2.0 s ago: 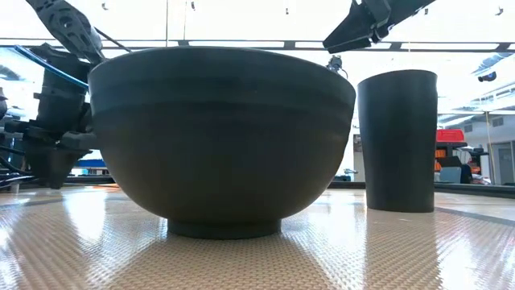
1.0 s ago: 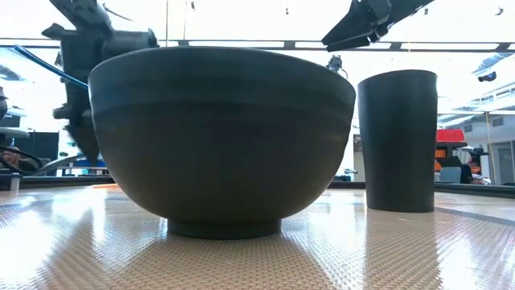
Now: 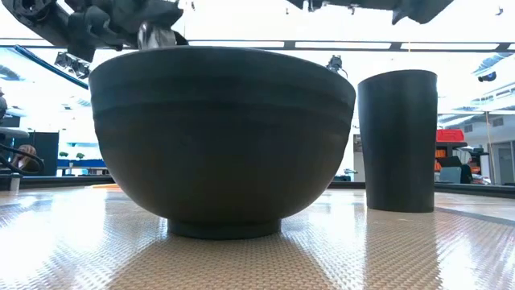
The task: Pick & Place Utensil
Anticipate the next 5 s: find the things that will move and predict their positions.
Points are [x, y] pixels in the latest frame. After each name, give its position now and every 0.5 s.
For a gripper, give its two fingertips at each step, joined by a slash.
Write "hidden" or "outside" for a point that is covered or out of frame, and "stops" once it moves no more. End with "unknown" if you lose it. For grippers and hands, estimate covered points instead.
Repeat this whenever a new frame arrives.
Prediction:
metal spoon: [160, 35] [161, 31] [162, 29] [170, 28] [168, 24] [174, 24] [198, 15] [214, 9] [205, 20] [203, 30] [201, 46]
robot's left gripper: [182, 9]/[181, 7] [182, 6]/[180, 4] [183, 1]/outside outside [192, 0]/outside outside [195, 3]/outside [189, 45]/[181, 24] stops

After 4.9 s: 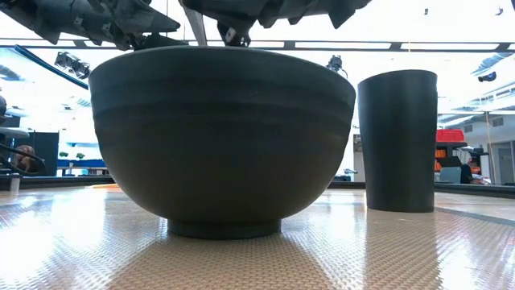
metal spoon: [201, 42] [200, 61] [203, 71] [203, 81] hidden hidden hidden hidden hidden hidden hidden
robot's left gripper: [189, 47]/[181, 27] [189, 47]/[181, 27] [189, 47]/[181, 27] [189, 47]/[181, 27] [189, 47]/[181, 27] [189, 47]/[181, 26] [189, 47]/[181, 26] [189, 47]/[181, 26] [187, 55]/[180, 35] [161, 125]/[174, 121] [154, 162]/[168, 161]
robot's right gripper: outside [184, 29]/[184, 29] [187, 25]/[187, 26] [189, 39]/[189, 40] [192, 55]/[193, 56] [197, 68]/[198, 71] [203, 81]/[204, 84] [204, 83]/[209, 92] [211, 55]/[219, 74] [245, 35]/[253, 47] [244, 33]/[252, 46]

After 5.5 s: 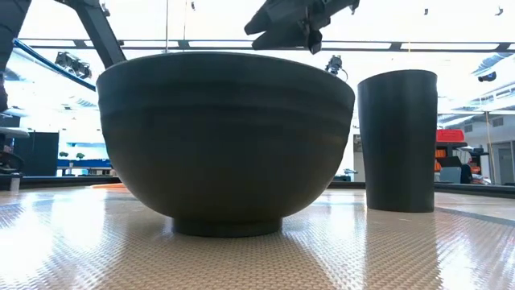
orange straw: [124, 186] [128, 179] [153, 151] [206, 95] [260, 39] [306, 24] [345, 13] [371, 10] [384, 24] [397, 39] [410, 68]
robot's left gripper: [159, 185]/[170, 185] [163, 185]/[167, 185] [173, 158]/[175, 158] [246, 77]/[246, 76] [284, 8]/[284, 7] outside outside outside outside outside outside
robot's right gripper: [246, 33]/[253, 47] [247, 35]/[254, 48] [271, 25]/[275, 37] [288, 14]/[295, 26] outside/[320, 3] outside outside outside outside outside outside

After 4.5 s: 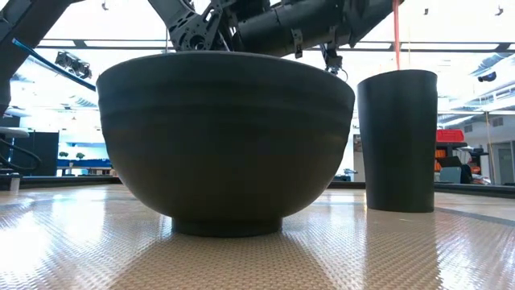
orange straw: [397, 39] [410, 68] [399, 96] [392, 103] [388, 106] stops
robot's left gripper: outside outside outside outside [190, 14]/[191, 14] [145, 3]/[144, 2] [144, 29]/[144, 29] [140, 37]/[140, 37] [146, 58]/[145, 57] [140, 56]/[139, 55] [139, 56]/[139, 56]
robot's right gripper: outside outside outside outside outside [424, 0]/[418, 10] [437, 14]/[434, 17] [450, 18]/[449, 18] [436, 28]/[436, 28] [419, 41]/[419, 41] [405, 59]/[405, 59]

